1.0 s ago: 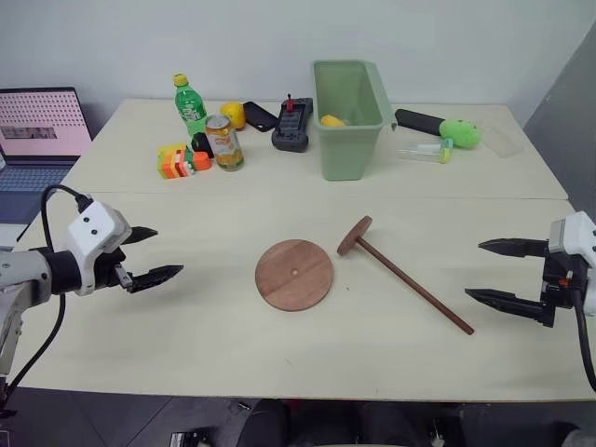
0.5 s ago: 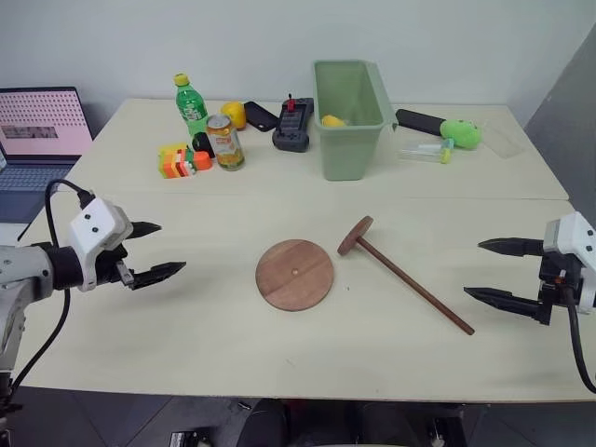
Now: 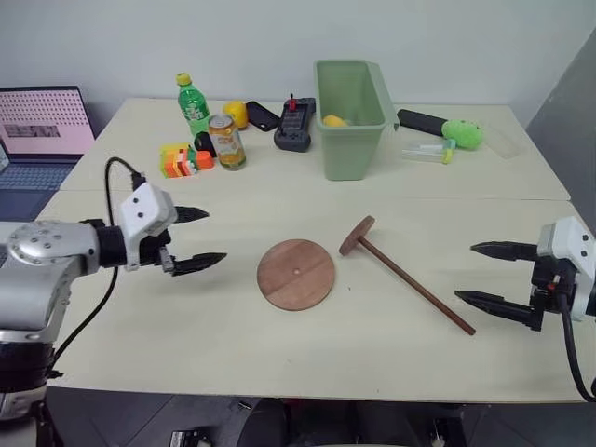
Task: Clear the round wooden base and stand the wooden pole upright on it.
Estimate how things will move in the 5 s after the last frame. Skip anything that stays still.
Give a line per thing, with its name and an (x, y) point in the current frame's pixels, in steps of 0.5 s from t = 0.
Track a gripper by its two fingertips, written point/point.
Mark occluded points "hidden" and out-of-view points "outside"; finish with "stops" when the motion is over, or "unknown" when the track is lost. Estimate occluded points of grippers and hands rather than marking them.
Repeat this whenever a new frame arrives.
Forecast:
wooden pole with round disc top: (395, 271) (395, 271) (395, 271) (395, 271) (350, 207) (310, 146) (280, 177) (275, 192) (270, 206) (272, 200) (270, 207)
left gripper: (210, 215)/(227, 254) (317, 225)/(321, 273) (326, 239)/(332, 286) (326, 248)/(334, 293) (272, 234)/(284, 278) (223, 236)/(235, 278) (228, 238)/(240, 282) stops
right gripper: (470, 247)/(454, 292) (422, 230)/(398, 269) (392, 250)/(371, 277) (388, 250)/(372, 261) (341, 195)/(331, 205) (296, 141)/(292, 148) (269, 166)/(262, 174) (264, 184)/(255, 192) (259, 197)/(250, 205) (261, 193)/(253, 201) (264, 203)/(256, 212)

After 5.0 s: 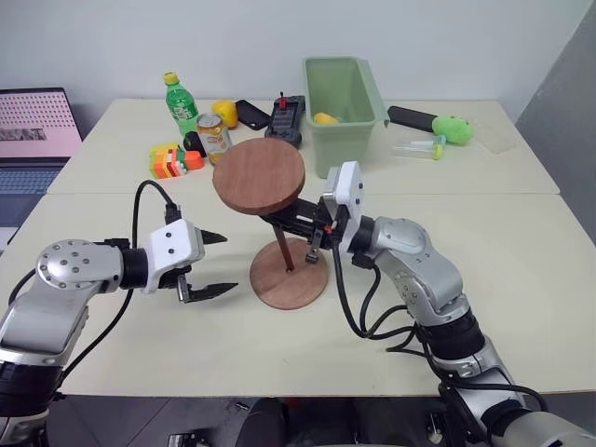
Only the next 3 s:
wooden pole with round disc top: (270, 207) (268, 212) (264, 217) (275, 208) (278, 211) (274, 211) (285, 210)
left gripper: (227, 239)/(238, 283) (227, 239)/(237, 283) (227, 239)/(238, 282) (228, 239)/(240, 282) (229, 239)/(241, 282) (230, 237)/(242, 280) (219, 228)/(237, 269)
right gripper: (264, 203)/(256, 212) (264, 209)/(257, 220) (262, 213)/(254, 226) (265, 202)/(258, 210) (268, 205)/(262, 213) (274, 233)/(261, 263) (351, 236)/(342, 269)

